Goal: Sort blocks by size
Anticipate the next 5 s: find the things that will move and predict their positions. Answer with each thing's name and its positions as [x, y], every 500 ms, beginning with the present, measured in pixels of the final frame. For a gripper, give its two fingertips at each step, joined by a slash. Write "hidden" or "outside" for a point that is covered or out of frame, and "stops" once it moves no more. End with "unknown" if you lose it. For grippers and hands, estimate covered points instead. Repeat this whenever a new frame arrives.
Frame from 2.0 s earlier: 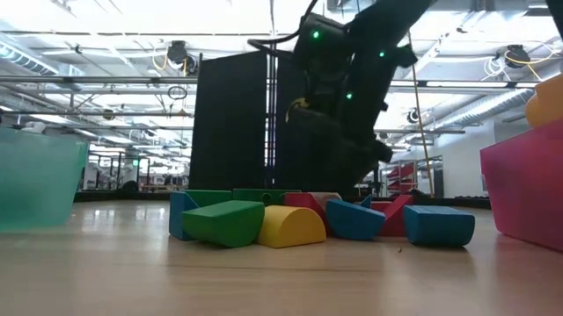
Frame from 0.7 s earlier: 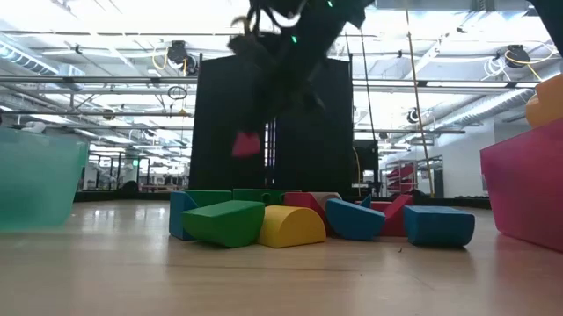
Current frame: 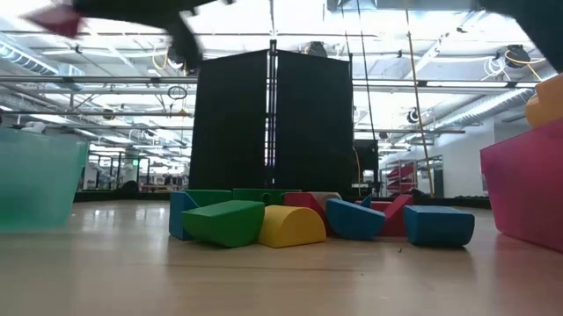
small red block: [55, 20] [2, 74] hidden hidden hidden hidden hidden hidden hidden hidden hidden
green block with hole: [267, 202] [267, 202] [267, 202] [267, 202] [267, 202] [267, 202] [267, 202] [118, 31] hidden [12, 64] [13, 183]
robot's right gripper: [79, 11]/[79, 11] outside outside/[16, 76] [240, 75]/[241, 89] [268, 149]/[262, 157] [264, 221]/[259, 218] [260, 235]/[260, 233] [97, 31]/[105, 40] outside outside outside/[20, 117]

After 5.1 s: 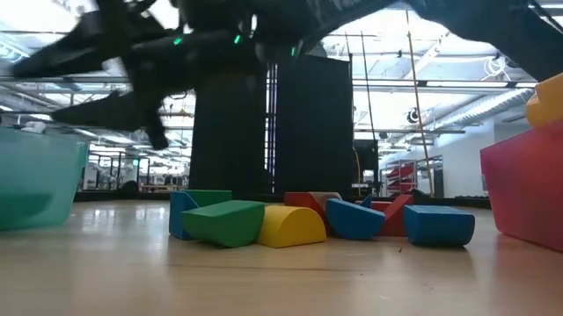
small red block: [381, 212] [381, 212] [381, 212] [381, 212] hidden hidden [184, 32] [58, 12] [6, 71] hidden hidden
robot's right gripper: [8, 70]/[42, 114] [286, 17]/[291, 39] [382, 83]/[389, 105] [365, 174]/[365, 180] [369, 220]/[368, 218] [372, 228]/[372, 227] [243, 91]/[252, 100] outside/[53, 16] outside [27, 68]/[70, 113] [303, 123]/[305, 131]

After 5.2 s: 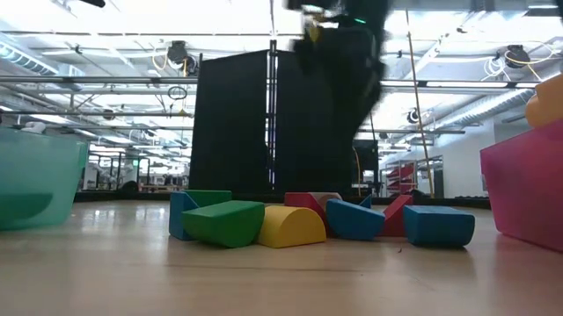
orange block: hidden hidden hidden hidden hidden [267, 168] [64, 30] [26, 104] hidden hidden hidden
robot's right gripper: [335, 139]/[343, 144] [296, 173]/[330, 190] [291, 190]/[327, 201] [295, 193]/[332, 202] [305, 223]/[331, 226] [251, 171]/[266, 178] [44, 12]/[62, 33] outside/[22, 120] [23, 75]/[74, 123] [309, 96]/[312, 107] [319, 186]/[321, 184]

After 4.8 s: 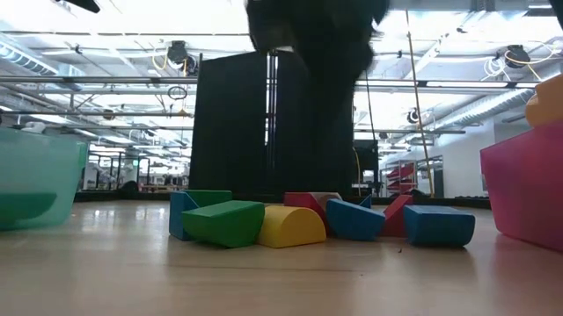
plain wooden block: [324, 207] [324, 207] [324, 207] [309, 196] [248, 152] hidden hidden hidden hidden hidden hidden
robot's right gripper: [307, 147]/[310, 153] [306, 201]/[309, 199] [307, 237]/[309, 228] [308, 237]/[310, 234] [194, 124]/[204, 130] outside outside outside/[30, 102] [237, 49]/[237, 73] [177, 130]/[183, 144] [195, 208]/[200, 206]

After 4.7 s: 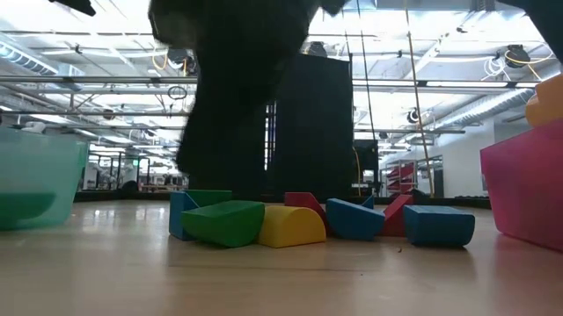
green block: [208, 204] [203, 204] [159, 144] [58, 50] [14, 81] hidden hidden hidden hidden hidden hidden
robot's right gripper: [176, 161]/[183, 169] [195, 216]/[199, 213] [183, 199]/[187, 200] outside outside [36, 60]/[65, 97] [348, 138]/[344, 153] [351, 197]/[356, 198] [356, 248]/[358, 244] [329, 226]/[329, 226] [379, 124]/[374, 128]

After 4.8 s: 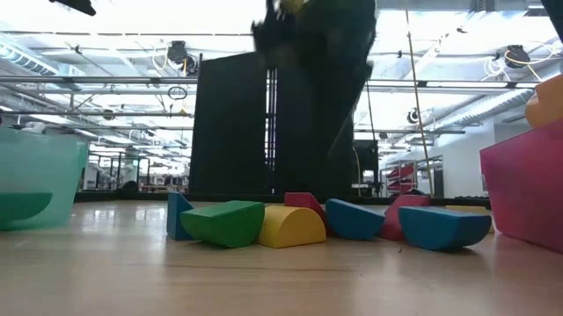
blue angular block: hidden hidden hidden [404, 221] [404, 221] [329, 171] [204, 88] [48, 64] [25, 140] [31, 183] [31, 192]
red wedge block: [404, 218] [402, 218] [396, 218] [377, 217] [369, 217] [359, 216] [342, 215] [335, 214] stops
blue half-round block: [355, 219] [355, 219] [352, 220] [337, 220] [332, 220] [325, 221] [313, 221] [308, 221] stops
red wedge block: [305, 213] [305, 213] [302, 213] [285, 212] [279, 212] stops
yellow half-round block: [291, 226] [291, 226] [291, 227] [287, 227] [286, 227] [282, 228] [275, 228] stops
green half-round block: [223, 223] [223, 223] [223, 223] [221, 223] [220, 223] [214, 224] [203, 226] stops
robot's left gripper: [97, 16]/[92, 7] [96, 16]/[92, 7] [97, 16]/[91, 8] [96, 16]/[91, 8] [93, 19]/[87, 12] [93, 19]/[87, 12] [93, 19]/[87, 12] [93, 19]/[88, 12] [91, 20]/[86, 12] [90, 20]/[84, 12] [80, 16]/[74, 7]
robot's right gripper: [317, 164]/[317, 165] [407, 139]/[382, 146] [414, 216]/[388, 210] [391, 223]/[379, 220] [433, 248]/[413, 242] [417, 249]/[407, 246] [257, 142]/[262, 148] [8, 38]/[26, 61] outside/[23, 103] [217, 99]/[230, 121] [378, 87]/[381, 99]

